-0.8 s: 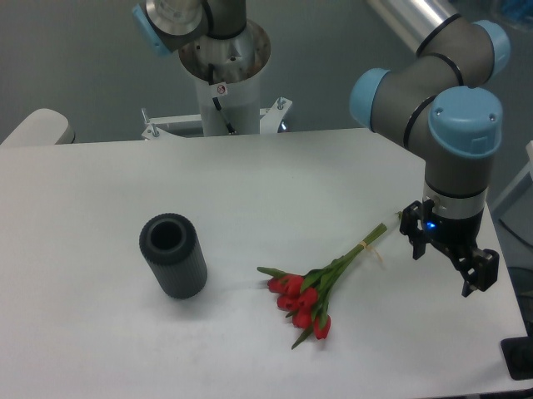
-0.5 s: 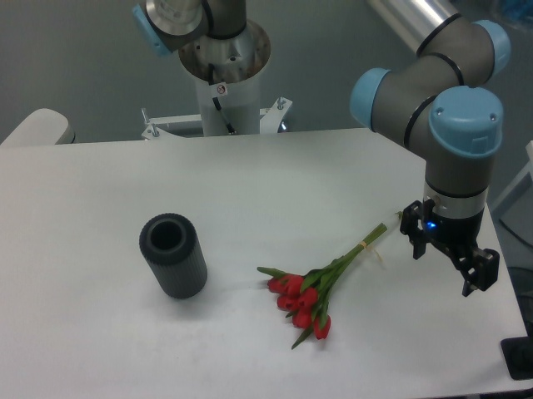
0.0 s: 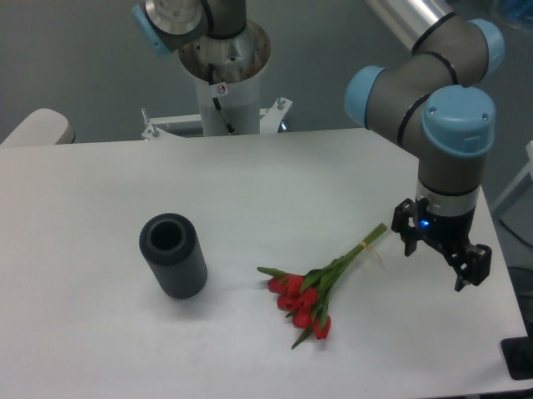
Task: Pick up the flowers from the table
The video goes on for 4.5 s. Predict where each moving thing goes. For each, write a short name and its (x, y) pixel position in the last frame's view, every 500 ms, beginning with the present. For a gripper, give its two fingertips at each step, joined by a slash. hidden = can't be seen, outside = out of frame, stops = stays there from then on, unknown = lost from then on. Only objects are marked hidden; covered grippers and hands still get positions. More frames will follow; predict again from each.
red tulip bouquet: (322, 283) (322, 283) (322, 283) (322, 283) (322, 283) (322, 283) (323, 284) (327, 288) (337, 302) (343, 311)
gripper: (458, 285)/(411, 253) (431, 270)/(387, 243) (390, 268)/(347, 247) (364, 270)/(326, 245) (352, 274)/(315, 250) (342, 282)/(307, 258) (335, 285)/(314, 270) (337, 286)/(326, 278) (347, 305)/(335, 297) (359, 314)/(345, 306)

